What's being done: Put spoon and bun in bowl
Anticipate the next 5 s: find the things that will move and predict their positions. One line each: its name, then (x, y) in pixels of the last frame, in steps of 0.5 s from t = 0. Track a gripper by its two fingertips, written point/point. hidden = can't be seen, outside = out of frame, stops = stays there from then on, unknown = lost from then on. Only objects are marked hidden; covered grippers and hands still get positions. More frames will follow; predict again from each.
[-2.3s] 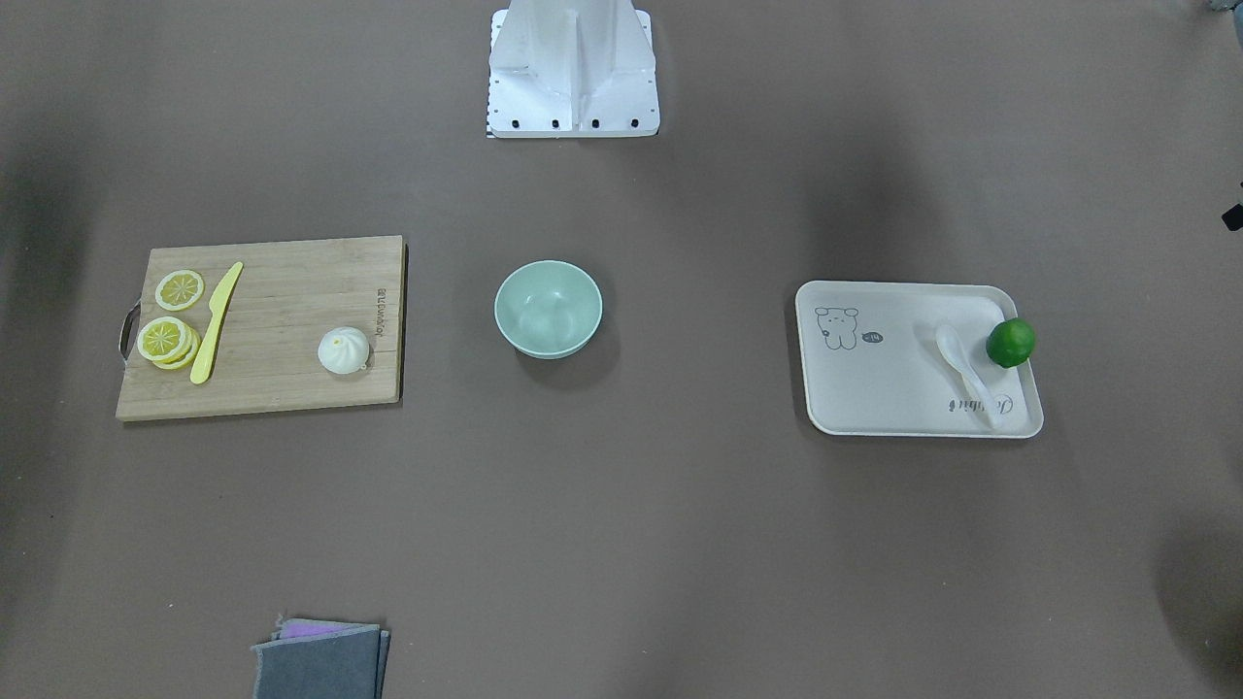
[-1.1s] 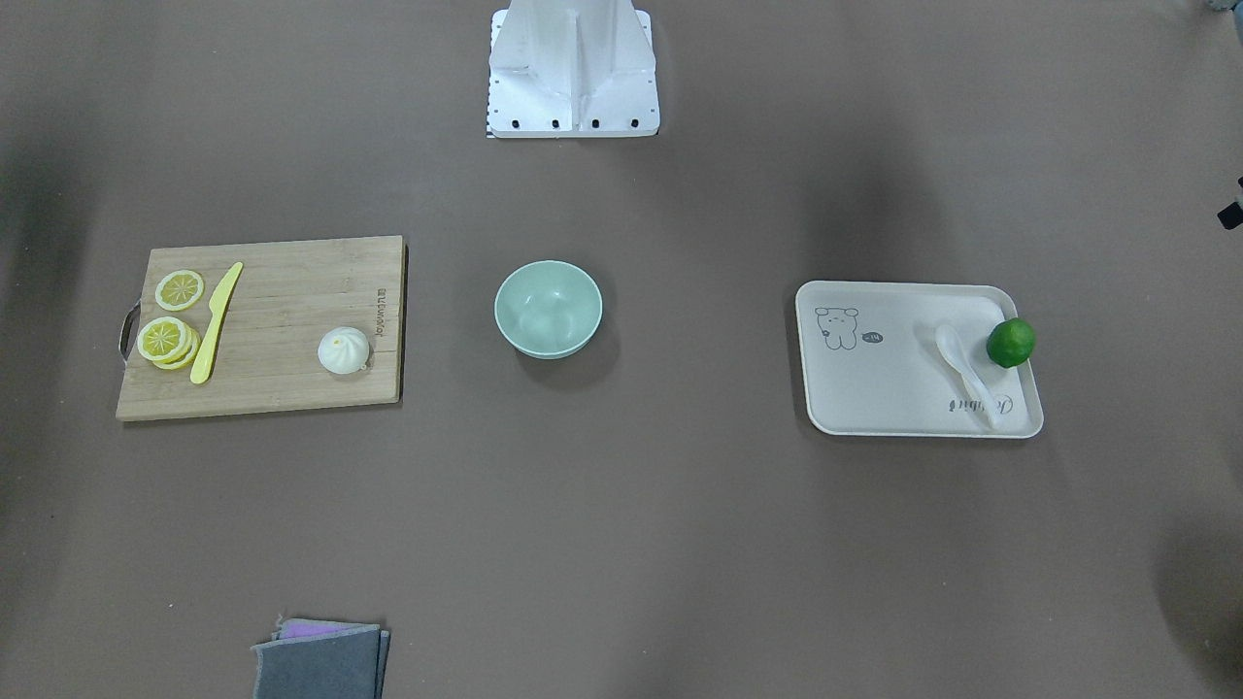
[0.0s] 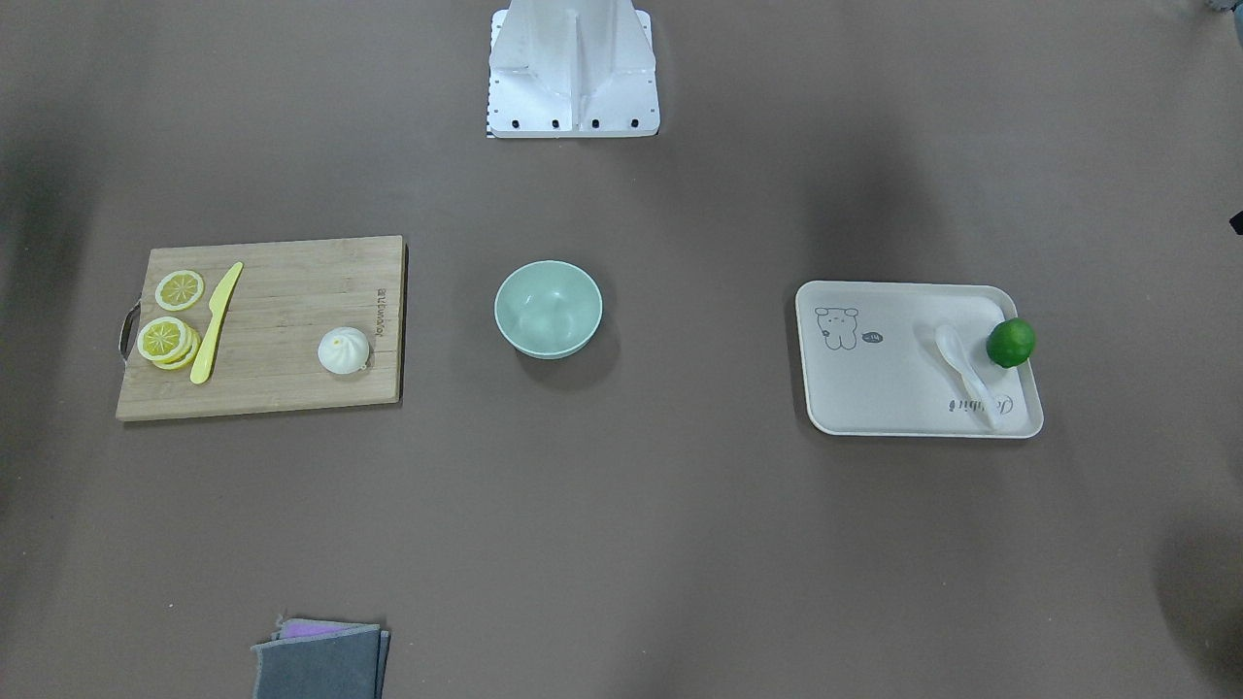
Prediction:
robot's left gripper: outside/(1236, 231) outside/(1240, 248) (1239, 295)/(1172, 296) (1099, 338)/(1034, 347) (1031, 375)/(973, 391) (1015, 384)/(961, 400) (1010, 392)/(962, 406) (1003, 389)/(964, 401) (993, 389)/(962, 398) (986, 389)/(971, 393) (948, 383)/(944, 384)
robot's right gripper: outside outside outside outside (60, 297)/outside (166, 312)/(87, 338) (232, 314)/(156, 338) (255, 314)/(180, 338) (271, 315)/(195, 337) (285, 315)/(211, 337) (314, 319)/(241, 340)

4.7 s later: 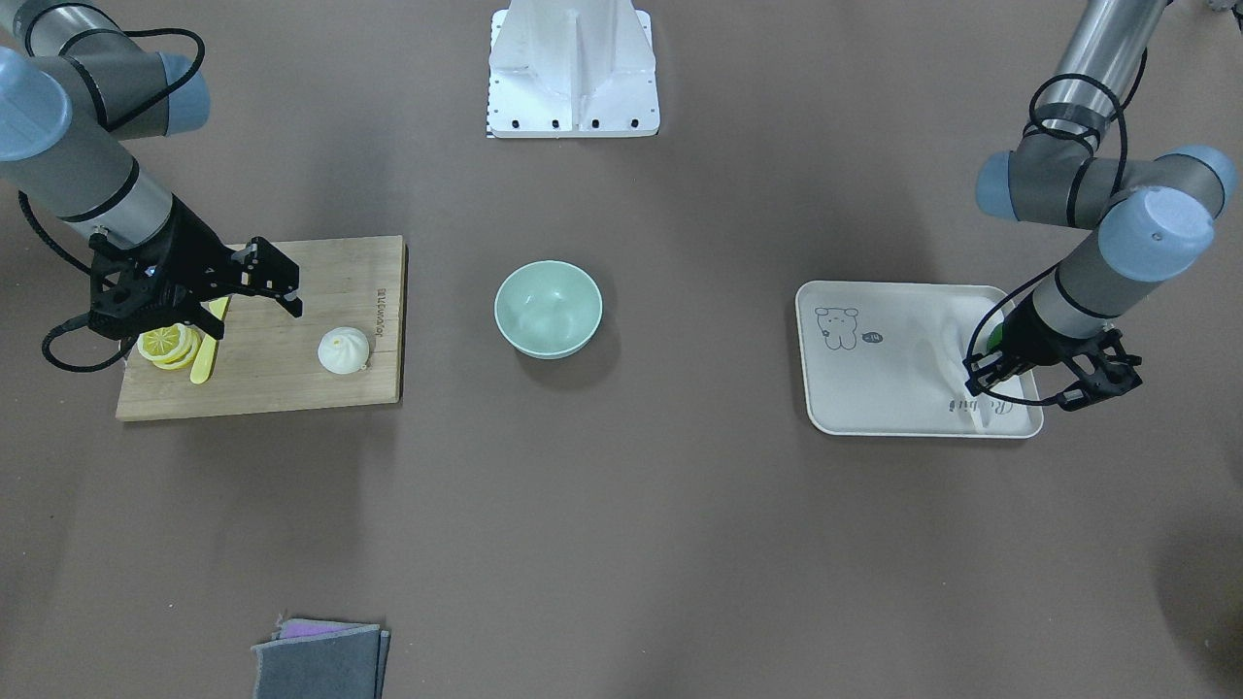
white spoon: (963, 369) (917, 346) (772, 333) (627, 320) (589, 322) (570, 327) stops
white steamed bun: (344, 349) (344, 349) (342, 349) (340, 349) (352, 349) (367, 349) (394, 346) (453, 336) (511, 325) (531, 328) (532, 332)
robot's left gripper: (974, 389)/(970, 390) (902, 376)/(898, 377) (744, 355)/(739, 356) (624, 335)/(620, 336) (582, 334)/(578, 335) (567, 341)/(561, 342) (592, 323)/(531, 332) (734, 313)/(670, 319) (878, 318)/(818, 318) (904, 319)/(845, 322) (1003, 326)/(947, 332)
robot's right gripper: (291, 316)/(217, 338) (341, 324)/(268, 343) (358, 336)/(292, 352) (356, 348)/(306, 359) (354, 354)/(318, 362) (355, 354)/(343, 357) (397, 354)/(386, 356) (461, 338)/(453, 340) (530, 310)/(515, 313) (547, 290)/(480, 307) (393, 316)/(316, 332)

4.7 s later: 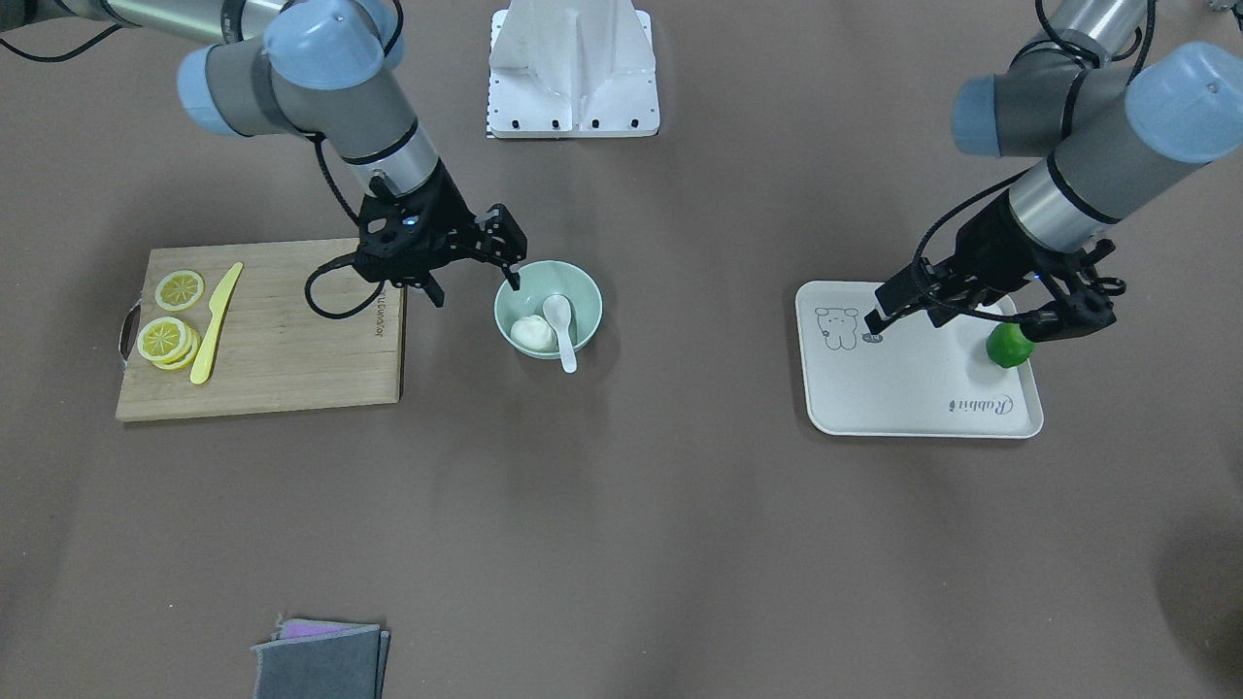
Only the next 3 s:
robot's left gripper: (929, 322)/(872, 327) (1083, 327)/(1022, 328) outside/(1218, 297) outside outside stops
robot's right gripper: (512, 291)/(440, 307) (268, 336)/(185, 357) outside outside outside stops

